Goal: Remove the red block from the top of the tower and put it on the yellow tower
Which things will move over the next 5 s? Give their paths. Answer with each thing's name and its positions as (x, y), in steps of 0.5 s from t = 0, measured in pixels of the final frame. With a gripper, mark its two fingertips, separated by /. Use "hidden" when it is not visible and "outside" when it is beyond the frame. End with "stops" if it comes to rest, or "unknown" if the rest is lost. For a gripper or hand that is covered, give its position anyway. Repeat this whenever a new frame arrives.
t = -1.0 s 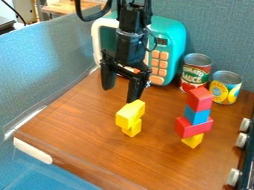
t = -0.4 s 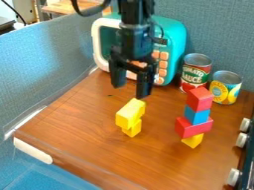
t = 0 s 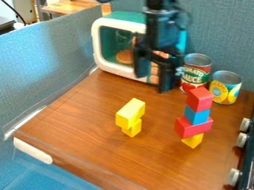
red cube: (200, 99) (200, 99) (200, 99) (200, 99) (200, 99) (197, 98) (198, 99) (160, 96) (121, 103) (133, 102) (136, 89)
long yellow block: (130, 113) (130, 113) (130, 113) (130, 113) (130, 113) (130, 113) (130, 113) (130, 113) (130, 113) (135, 114) (136, 114)
black robot gripper: (142, 76)/(165, 91) (157, 68)/(180, 83) (172, 72)/(196, 86) (181, 83)/(204, 97) (184, 86)/(206, 102) (186, 91)/(203, 103) (187, 94)/(203, 105) (150, 90)/(165, 100) (111, 99)/(126, 107) (122, 99)/(138, 106) (125, 87)/(141, 94)

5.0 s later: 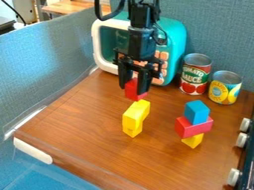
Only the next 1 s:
red cube: (136, 89) (133, 99) (134, 104)
black robot gripper: (125, 87)/(141, 94) (123, 96)/(139, 103) (124, 102)/(140, 109)

